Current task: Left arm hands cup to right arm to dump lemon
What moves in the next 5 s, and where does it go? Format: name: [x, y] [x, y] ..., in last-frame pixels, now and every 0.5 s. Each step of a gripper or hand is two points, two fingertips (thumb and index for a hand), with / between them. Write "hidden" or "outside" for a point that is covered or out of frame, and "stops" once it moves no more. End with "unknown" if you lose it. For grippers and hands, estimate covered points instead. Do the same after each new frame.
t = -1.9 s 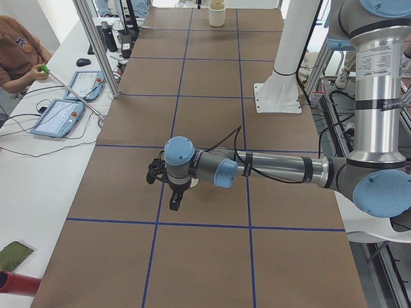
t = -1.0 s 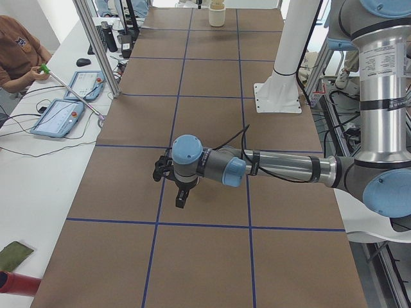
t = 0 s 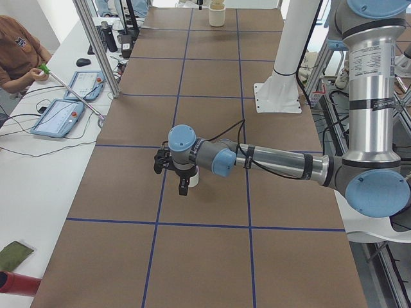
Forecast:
white cup: [189, 176] [189, 176] [189, 176] [189, 176] [189, 175] [184, 147] [177, 109] [175, 90] [173, 70] [174, 65] [175, 65]
robot's left gripper: [185, 192]/[189, 172] [188, 184]/[190, 166] [187, 186]/[189, 168] [189, 188]/[191, 171] [190, 183]/[191, 175] [185, 154]/[185, 153] [179, 114]/[179, 113] [181, 85]/[180, 84] [177, 69]/[177, 69] [178, 64]/[178, 63] [180, 64]/[180, 63]
robot's right gripper: [201, 10]/[200, 6] [202, 10]/[200, 6] [202, 11]/[200, 6] [202, 11]/[200, 7] [202, 11]/[200, 7] [202, 10]/[200, 6] [199, 11]/[197, 8] [197, 24]/[192, 21] [193, 31]/[188, 28] [195, 46]/[189, 41] [204, 60]/[199, 54]

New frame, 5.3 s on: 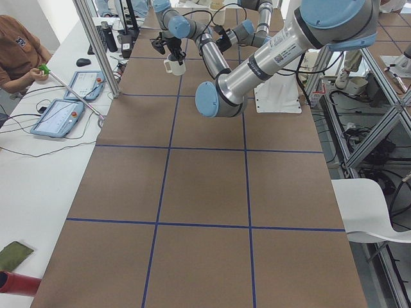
white cup: [176, 65] [181, 63] [186, 61] [189, 60] [191, 60] [193, 59] [193, 59] [194, 59] [194, 58] [194, 54] [194, 49]
robot's left gripper: [182, 65]/[181, 64] [186, 62]/[185, 62] [191, 60]/[191, 60] [195, 61]/[194, 60] [197, 59]/[197, 59] [199, 59]/[198, 59] [200, 58]/[200, 58] [201, 58]/[201, 58] [204, 59]/[198, 55] [200, 50]/[190, 42] [194, 54]/[183, 44]
robot's right gripper: [206, 61]/[201, 55] [203, 65]/[199, 58] [200, 65]/[196, 57] [197, 63]/[193, 56] [196, 64]/[192, 56] [196, 64]/[192, 56] [196, 64]/[192, 56] [196, 65]/[193, 58] [196, 66]/[193, 59] [196, 64]/[192, 57] [195, 57]/[192, 50]

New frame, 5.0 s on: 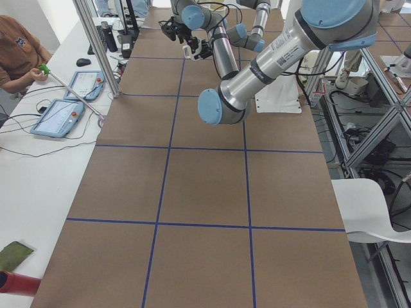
white cup: [194, 49] [192, 39] hidden hidden hidden hidden hidden hidden hidden hidden hidden
robot's left gripper: [194, 53]/[183, 44] [193, 62]/[182, 52] [193, 64]/[182, 55] stops
robot's right gripper: [195, 57]/[192, 51] [191, 47]/[189, 40] [193, 35]/[191, 30] [200, 24]/[199, 22] [206, 18]/[205, 18] [212, 11]/[211, 12] [217, 5]/[216, 8] [217, 2]/[218, 8] [217, 0]/[218, 9] outside/[218, 9] outside/[219, 7]

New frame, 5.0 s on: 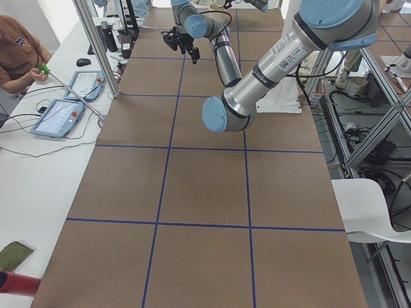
hand on the left: [42, 69]/[48, 75] [29, 53]/[27, 53] [20, 45]/[14, 41] [13, 42]/[7, 37] [8, 39]/[2, 34] stops
robot's left gripper: [195, 64]/[185, 55] [195, 61]/[185, 52] [194, 58]/[184, 49] [193, 56]/[183, 46] [193, 52]/[183, 42] stops
robot's right gripper: outside/[219, 7] outside/[219, 7] outside/[219, 6] outside/[219, 5] outside/[220, 4] outside/[221, 2] outside outside outside outside outside/[218, 2]

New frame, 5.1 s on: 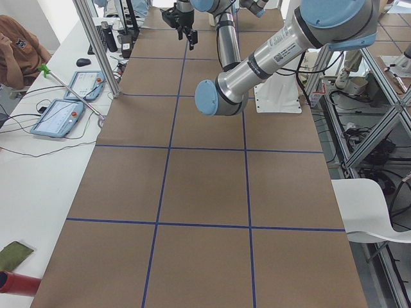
white cup: hidden hidden hidden hidden hidden hidden [184, 57] [185, 61] [188, 63] stops
hand on the left: [8, 40]/[2, 34] [23, 52]/[23, 52] [39, 64]/[45, 71] [43, 68]/[50, 75] stops
robot's left gripper: [191, 50]/[182, 41] [192, 52]/[182, 43] [192, 55]/[182, 46] [192, 56]/[182, 47] [190, 58]/[181, 48] [187, 60]/[179, 51] [187, 61]/[180, 51] [186, 58]/[179, 49] [190, 61]/[184, 52] [194, 61]/[189, 53] [196, 62]/[192, 55]
robot's right gripper: outside/[217, 3] outside/[211, 11] [199, 10]/[201, 20] [192, 22]/[194, 27] [185, 43]/[186, 44] [181, 57]/[183, 55] [182, 63]/[183, 58] [184, 68]/[184, 62] [188, 70]/[188, 62] stops

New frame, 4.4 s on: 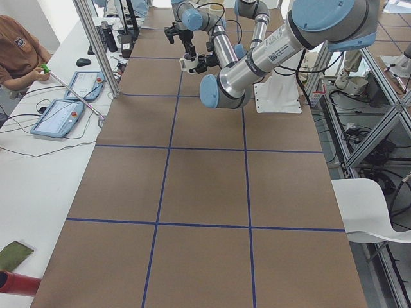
white cup: [189, 63] [190, 63] [190, 64] [190, 64] [190, 64] [190, 63] [190, 63] [191, 62] [190, 62] [188, 62] [180, 65]
robot's left gripper: [193, 61]/[188, 53] [196, 62]/[191, 54] [197, 63]/[193, 57] [197, 63]/[194, 58] [197, 63]/[194, 59] [197, 63]/[195, 60] [196, 62]/[195, 61] [196, 61]/[196, 61] [196, 61]/[196, 61] [193, 60]/[193, 60] [186, 58]/[186, 58]

